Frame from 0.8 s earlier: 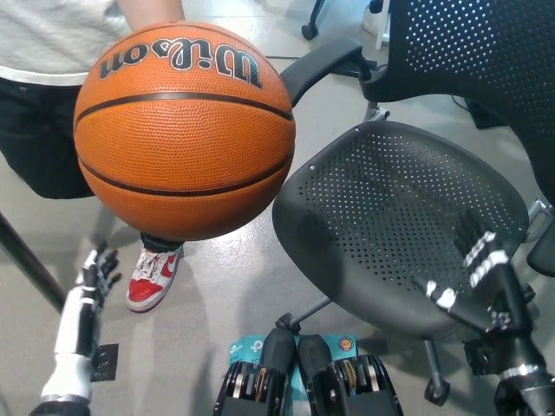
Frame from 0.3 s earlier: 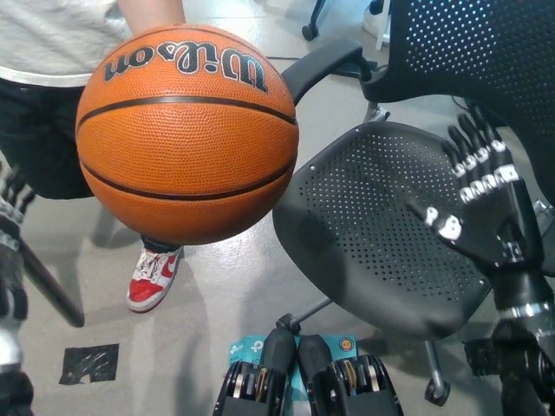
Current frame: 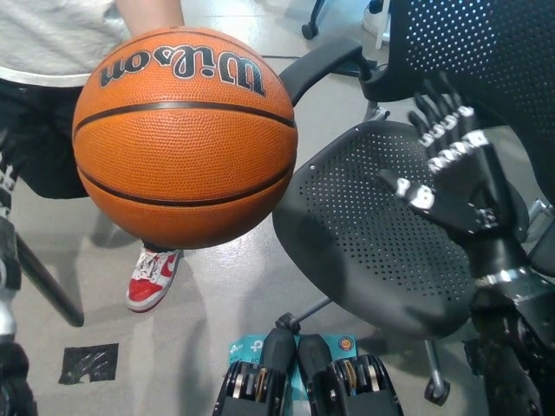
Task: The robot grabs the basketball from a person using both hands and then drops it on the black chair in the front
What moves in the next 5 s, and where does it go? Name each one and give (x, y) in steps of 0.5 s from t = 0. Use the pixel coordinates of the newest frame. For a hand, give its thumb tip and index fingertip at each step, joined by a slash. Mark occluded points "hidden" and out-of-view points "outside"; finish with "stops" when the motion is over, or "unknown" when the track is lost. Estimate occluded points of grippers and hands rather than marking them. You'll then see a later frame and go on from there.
orange basketball: (185, 138) (177, 140) (180, 139) (182, 137) (184, 127) (168, 122) (158, 137) (160, 147) (167, 137) (186, 73) (269, 14)
left robot hand: (0, 178)/(3, 132) (0, 152)/(13, 101) (22, 130)/(41, 72) (30, 130)/(47, 72) (36, 130)/(52, 72) (27, 122)/(45, 71) (32, 122)/(44, 76) (45, 130)/(54, 94) (55, 116)/(66, 89) (62, 45)/(75, 20) (143, 5)/(154, 0)
right robot hand: (379, 174)/(411, 114) (335, 156)/(360, 105) (310, 149)/(321, 94) (310, 138)/(310, 90) (304, 112)/(302, 85) (283, 89)/(273, 54) (250, 112)/(252, 51) (226, 128)/(248, 71) (230, 114)/(259, 64) (261, 50)/(290, 14) (353, 6)/(375, 0)
human hand: (234, 153)/(204, 209) (229, 154)/(199, 211) (232, 153)/(201, 210) (235, 152)/(204, 209) (238, 142)/(208, 201) (228, 135)/(197, 197) (223, 147)/(192, 207) (229, 156)/(199, 216) (240, 149)/(209, 212) (260, 135)/(225, 204) (255, 137)/(214, 207)

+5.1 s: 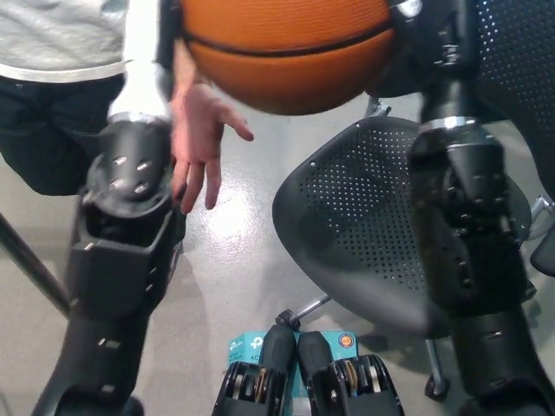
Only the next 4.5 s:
orange basketball: (289, 3) (399, 19) (409, 83) (406, 99) (405, 128) (418, 193) (435, 196) (428, 163) (432, 150) (446, 159)
left robot hand: (163, 0)/(173, 0) (300, 0)/(315, 0) (349, 10)/(362, 7) (350, 32)/(362, 30) (351, 53)/(361, 47) (368, 8)/(377, 0) (289, 0)/(302, 0) (246, 96)/(267, 69) (188, 206)/(205, 171) (139, 284)/(144, 262)
right robot hand: (375, 0)/(395, 0) (487, 0)/(507, 0) (485, 27)/(507, 35) (480, 49)/(501, 60) (471, 67)/(501, 76) outside outside outside (441, 224)/(509, 162) (407, 322)/(460, 257)
human hand: (252, 139)/(210, 208) (101, 170)/(112, 191) (85, 125)/(103, 140) (89, 120)/(108, 135) (91, 117)/(110, 133) (90, 118)/(108, 134) (90, 120)/(108, 135) outside outside outside

